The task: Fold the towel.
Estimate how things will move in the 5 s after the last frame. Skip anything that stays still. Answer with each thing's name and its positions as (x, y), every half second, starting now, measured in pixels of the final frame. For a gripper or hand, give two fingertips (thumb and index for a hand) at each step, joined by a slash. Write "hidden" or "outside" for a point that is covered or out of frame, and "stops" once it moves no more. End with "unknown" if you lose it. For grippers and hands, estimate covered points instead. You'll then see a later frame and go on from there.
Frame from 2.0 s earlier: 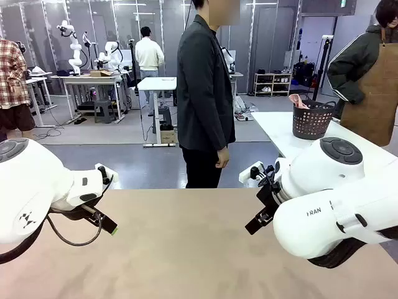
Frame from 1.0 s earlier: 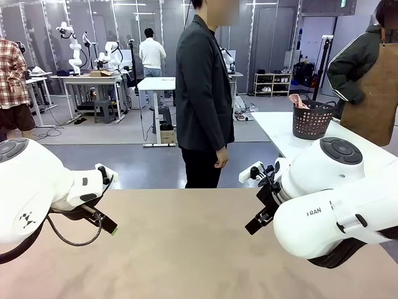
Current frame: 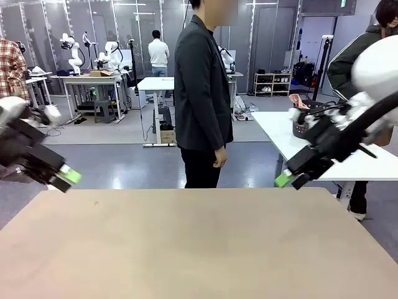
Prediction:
black perforated basket: (312, 119) (312, 119) (312, 119) (312, 119) (312, 119) (312, 119) (312, 119) (309, 119) (305, 120) (259, 123) (239, 128)
pink towel: (308, 116) (308, 116) (308, 116) (308, 116) (308, 116) (308, 116) (308, 116) (306, 117) (302, 118) (260, 120) (242, 124)
hand on the left: (215, 166)/(219, 167) (214, 165)/(218, 167) (215, 164)/(219, 166) (217, 162)/(221, 164) (219, 159)/(224, 160) (220, 156)/(222, 158) (220, 152)/(218, 155) (216, 152)/(213, 156) (211, 155)/(208, 159) (178, 168)/(175, 173) (156, 170)/(153, 174)
hand on the right: outside outside outside outside (262, 113)/(267, 112) (271, 109)/(278, 106) (286, 104)/(296, 96) (289, 102)/(299, 94) (285, 104)/(293, 99) (263, 100)/(273, 101) (259, 101)/(270, 106)
robot's left gripper: (81, 186)/(71, 191) outside/(7, 180) outside outside outside outside outside stops
robot's right gripper: (293, 189)/(277, 187) (341, 194)/(343, 170) (357, 201)/(365, 174) (354, 200)/(363, 174) (354, 200)/(363, 174) (373, 203)/(383, 176) outside outside stops

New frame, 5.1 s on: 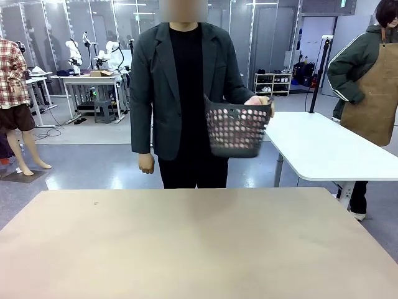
black perforated basket: (237, 129) (269, 164) (294, 192) stops
pink towel: (239, 125) (268, 158) (291, 185) (292, 175) (281, 134) (240, 168) (199, 202) (167, 229) (165, 224) (164, 218) (168, 206)
hand on the left: (152, 169)/(150, 173) (207, 152)/(203, 158) (258, 147)/(254, 154) (288, 169)/(283, 178) (267, 120)/(262, 134) (238, 144)/(233, 156) (209, 169)/(204, 178) (183, 188)/(179, 196) (165, 179)/(161, 186) (143, 167)/(140, 174) (122, 163)/(123, 170)
hand on the right: (259, 102)/(271, 107) (288, 130)/(301, 136) (312, 153)/(325, 158) (312, 154)/(326, 157) (310, 152)/(321, 156) (284, 144)/(293, 147) (258, 136)/(265, 137) (231, 143)/(236, 144) (203, 203)/(209, 209) (194, 211)/(196, 221) (209, 156)/(205, 165)

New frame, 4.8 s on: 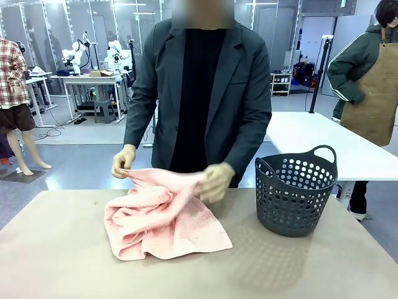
pink towel: (165, 216) (172, 197) (176, 200) (176, 205) (171, 193) (171, 190) (177, 193) stops
hand on the left: (127, 169)/(127, 175) (117, 158)/(119, 166) (117, 167)/(118, 173) (109, 176)/(113, 182) (90, 149)/(98, 159) (87, 140)/(97, 152) (97, 144)/(105, 155) (98, 147)/(105, 157) (98, 150)/(104, 160) (97, 148)/(103, 158) (96, 145)/(101, 155)
hand on the right: (200, 179)/(195, 190) (218, 134)/(215, 142) (217, 143)/(213, 152) (223, 159)/(218, 168) (240, 149)/(230, 159) (250, 143)/(239, 154) (256, 145)/(247, 156) (257, 145)/(249, 155) (259, 145)/(250, 155) (261, 144)/(250, 156) (263, 143)/(250, 158)
robot's left gripper: outside outside outside outside outside outside outside outside outside outside/(9, 130) (30, 138)/(39, 117)
robot's right gripper: outside outside outside outside outside outside outside outside outside (363, 119)/(372, 125) (326, 104)/(327, 124)

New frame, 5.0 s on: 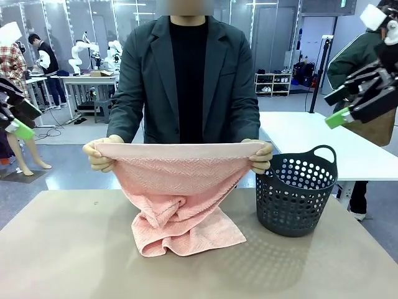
hand on the left: (96, 145)/(101, 155) (96, 145)/(101, 155) (97, 146)/(102, 156) (97, 145)/(101, 156) (95, 143)/(99, 154) (93, 141)/(98, 151) (93, 139)/(98, 148) stops
hand on the right: (263, 143)/(250, 158) (264, 143)/(251, 158) (265, 142)/(253, 157) (266, 140)/(253, 155) (265, 139)/(252, 153) (264, 138)/(251, 152) stops
robot's left gripper: (30, 138)/(39, 117) (35, 142)/(44, 120) (36, 143)/(46, 121) (65, 154)/(82, 128) (102, 143)/(114, 120) (120, 145)/(128, 123) (121, 153)/(129, 132) (122, 154)/(127, 139) (123, 153)/(125, 146) (125, 152)/(125, 152) (125, 153)/(126, 153)
robot's right gripper: (326, 104)/(327, 124) (320, 108)/(321, 130) (319, 106)/(321, 128) (273, 111)/(281, 138) (248, 109)/(257, 134) (240, 118)/(245, 140) (235, 129)/(240, 150) (233, 139)/(237, 159) (234, 145)/(236, 160) (235, 152)/(236, 156) (236, 154)/(236, 154)

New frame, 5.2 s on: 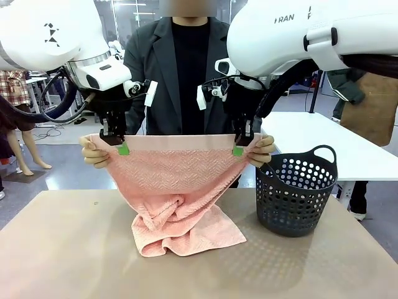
pink towel: (178, 187) (178, 188) (177, 188) (177, 187) (177, 187) (178, 167) (175, 158) (177, 173) (177, 174) (178, 170) (180, 166)
hand on the left: (91, 137)/(96, 148) (94, 139)/(98, 150) (135, 166)/(139, 175) (174, 190)/(179, 198) (204, 207)/(212, 213) (187, 110)/(187, 122) (173, 62)/(172, 72) (205, 103)/(201, 113) (162, 141)/(157, 148) (145, 114)/(141, 122) (127, 86)/(126, 96)
hand on the right: (262, 137)/(252, 149) (259, 144)/(248, 158) (244, 167)/(237, 177) (233, 184)/(228, 192) (236, 179)/(230, 187) (230, 164)/(224, 172) (221, 122)/(217, 130) (214, 113)/(195, 127) (205, 115)/(200, 120) (225, 103)/(220, 110) (244, 92)/(240, 100)

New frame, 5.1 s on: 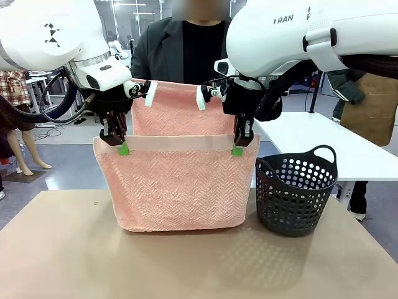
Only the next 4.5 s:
pink towel: (180, 165) (178, 177) (178, 181) (178, 181) (178, 180) (178, 179) (179, 173) (180, 169) stops
hand on the left: (123, 81)/(123, 90) (101, 118)/(99, 125) (100, 132)/(99, 143) (99, 133)/(103, 146) (101, 130)/(106, 142) (103, 128)/(108, 139) (105, 119)/(107, 131) (103, 117)/(106, 128) (101, 118)/(105, 128) (99, 117)/(104, 128)
hand on the right: (248, 90)/(244, 98) (256, 120)/(257, 128) (254, 130)/(254, 143) (255, 131)/(250, 145) (254, 129)/(248, 140) (251, 126)/(245, 136) (257, 122)/(249, 131) (259, 117)/(254, 127) stops
robot's left gripper: (126, 153)/(126, 153) (126, 153)/(126, 153) (126, 153)/(126, 153) (121, 158)/(128, 140) (123, 150)/(130, 129) (124, 122)/(132, 102) (123, 128)/(132, 111) (125, 140)/(128, 135) (125, 139)/(125, 139) (125, 139)/(125, 139)
robot's right gripper: (235, 154)/(236, 155) (235, 154)/(236, 155) (235, 154)/(236, 155) (235, 144)/(237, 160) (235, 134)/(236, 152) (232, 103)/(233, 121) (227, 116)/(228, 131) (230, 135)/(231, 139) stops

